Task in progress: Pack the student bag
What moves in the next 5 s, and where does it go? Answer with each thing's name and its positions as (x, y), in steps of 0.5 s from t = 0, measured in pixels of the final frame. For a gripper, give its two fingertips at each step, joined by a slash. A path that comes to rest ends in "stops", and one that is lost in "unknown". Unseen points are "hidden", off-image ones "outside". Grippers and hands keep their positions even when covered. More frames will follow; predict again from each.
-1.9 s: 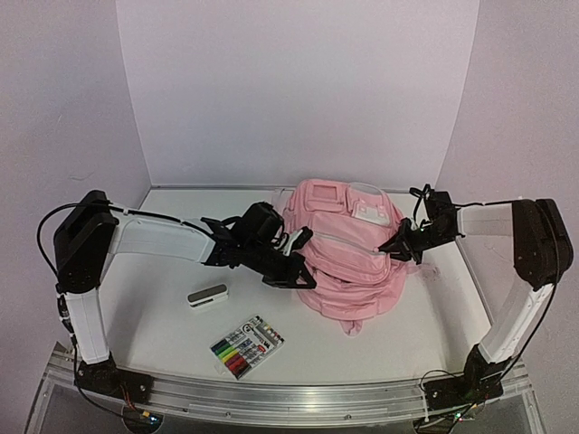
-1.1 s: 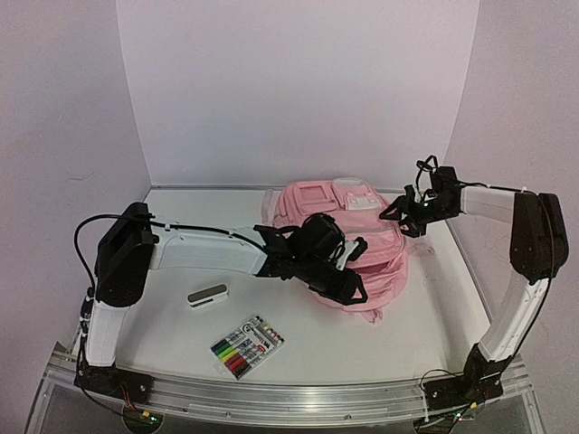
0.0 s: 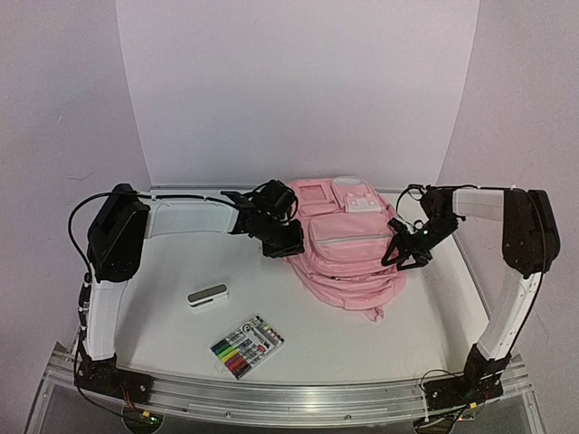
pink backpack: (345, 242) (337, 238) (337, 238) (337, 238) (337, 238) (336, 238) (329, 240) (321, 242) (318, 243) stops
robot's left gripper: (299, 253)/(302, 252) (299, 253)/(300, 252) (300, 253)/(301, 252) (301, 252)/(301, 252) (301, 251)/(302, 250) (300, 251)/(301, 250) (290, 248)/(290, 248) (267, 245)/(268, 245) (307, 260)/(323, 269) (325, 257)/(336, 271) (331, 265)/(335, 277)
robot's right gripper: (383, 263)/(396, 268) (387, 238)/(401, 235) (370, 255)/(376, 251) (355, 276)/(360, 271) (347, 280)/(352, 275) (347, 278)/(347, 278) (366, 267)/(366, 267) (387, 259)/(387, 259) (364, 270)/(364, 270) stops

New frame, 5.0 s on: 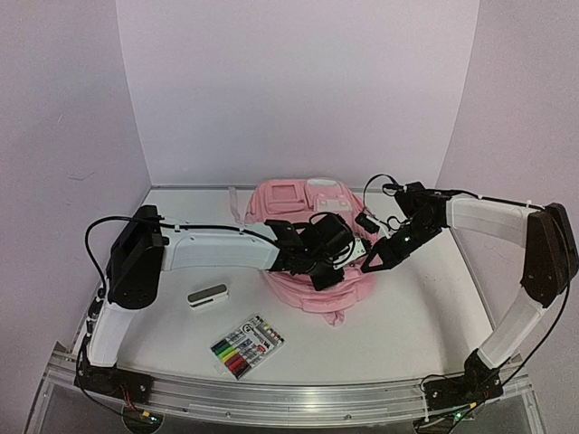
pink backpack: (314, 245) (311, 250) (308, 257) (310, 255) (317, 251) (322, 247) (322, 247) (324, 239) (325, 234) (326, 240) (329, 253)
robot's left gripper: (331, 266)/(334, 274) (320, 273)/(321, 274) (315, 283)/(316, 285) (314, 279)/(314, 281) (290, 270)/(291, 273) (264, 252)/(281, 264) (266, 266)/(285, 266) (257, 248)/(274, 245) (247, 244)/(271, 238) (262, 254)/(276, 250) (252, 242)/(273, 238)
robot's right gripper: (363, 269)/(363, 269) (379, 256)/(379, 256) (374, 234)/(374, 234) (376, 235)/(376, 235) (385, 248)/(385, 248) (376, 198)/(393, 192) (370, 217)/(383, 217) (386, 260)/(396, 263) (374, 193)/(392, 194) (377, 216)/(386, 218) (394, 254)/(401, 259)

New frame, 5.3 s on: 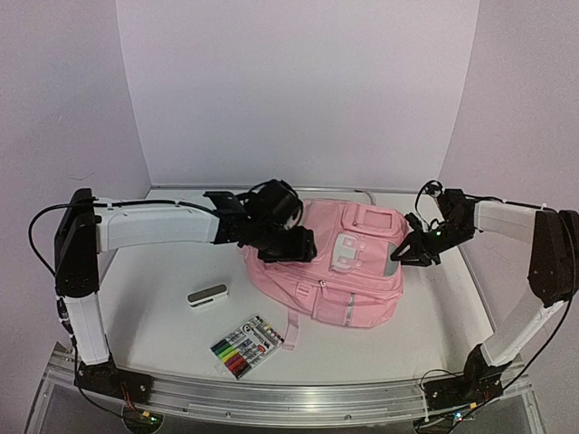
robot's left gripper: (288, 255)/(313, 254) (289, 276)/(314, 275) (284, 272)/(310, 270) (278, 268)/(301, 266) (264, 251)/(284, 249) (280, 257)/(301, 255) (284, 267)/(304, 266) (279, 263)/(295, 262) (283, 262)/(283, 262) (268, 258)/(284, 257) (281, 267)/(300, 267)

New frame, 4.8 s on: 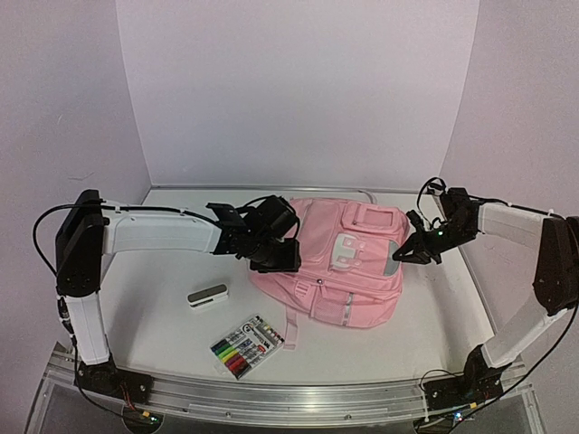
pink backpack: (331, 261) (331, 261) (331, 262) (329, 263) (337, 250) (346, 247) (349, 242) (351, 242) (352, 243) (354, 246) (356, 251)
robot's left gripper: (281, 265)/(299, 264) (283, 266)/(302, 265) (281, 264)/(283, 264) (272, 263)/(274, 263) (305, 265)/(306, 265) (331, 268)/(331, 268) (348, 260)/(349, 260) (353, 261)/(353, 261) (331, 267)/(332, 267) (306, 253)/(307, 253) (329, 282)/(343, 286)
robot's right gripper: (395, 258)/(396, 258) (396, 257)/(396, 258) (396, 257)/(397, 258) (399, 253)/(399, 253) (399, 208)/(406, 212) (411, 224)/(427, 238) (384, 255)/(396, 274) (365, 252)/(375, 264) (375, 257)/(375, 257) (396, 260)/(397, 260) (390, 259)/(391, 260)

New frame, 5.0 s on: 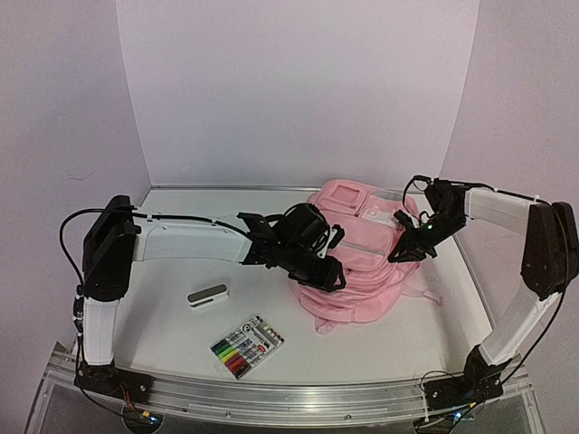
pink backpack: (356, 251) (354, 251) (357, 253) (363, 255) (364, 255) (364, 255) (364, 255) (362, 255) (362, 254) (368, 255) (368, 255)
robot's left gripper: (328, 282)/(343, 285) (338, 281)/(351, 285) (323, 279)/(324, 279) (320, 272)/(321, 272) (326, 276)/(327, 276) (324, 278)/(325, 278) (319, 272)/(320, 273) (306, 256)/(307, 256) (312, 234)/(313, 234) (271, 233)/(289, 233) (243, 312)/(273, 323)
robot's right gripper: (390, 259)/(391, 260) (389, 259)/(389, 259) (390, 260)/(391, 260) (404, 245)/(415, 243) (399, 239)/(404, 217) (362, 265)/(365, 241) (365, 272)/(367, 249) (368, 253)/(368, 252) (370, 237)/(370, 236) (368, 230)/(368, 229) (365, 230)/(365, 230)

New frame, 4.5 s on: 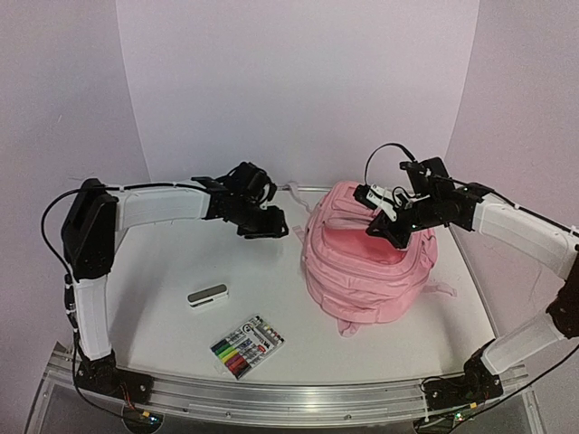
pack of colored markers: (247, 347) (247, 347) (247, 347) (250, 346) (254, 344) (264, 336) (280, 327) stops
robot's left gripper: (271, 233)/(289, 233) (243, 312)/(273, 323) (228, 343)/(265, 363) (239, 345)/(266, 359) (272, 349)/(272, 350) (280, 331)/(280, 331) (299, 280)/(299, 280) (248, 297)/(278, 297) (256, 302)/(284, 296) (253, 312)/(279, 304) (259, 327)/(277, 322)
robot's right gripper: (368, 230)/(368, 229) (365, 230)/(365, 230) (364, 231)/(364, 231) (363, 232)/(364, 232) (363, 233)/(363, 233) (363, 233)/(363, 233) (362, 222)/(362, 222) (356, 216)/(373, 210) (335, 294)/(349, 295) (295, 337)/(313, 334) (290, 340)/(299, 339)

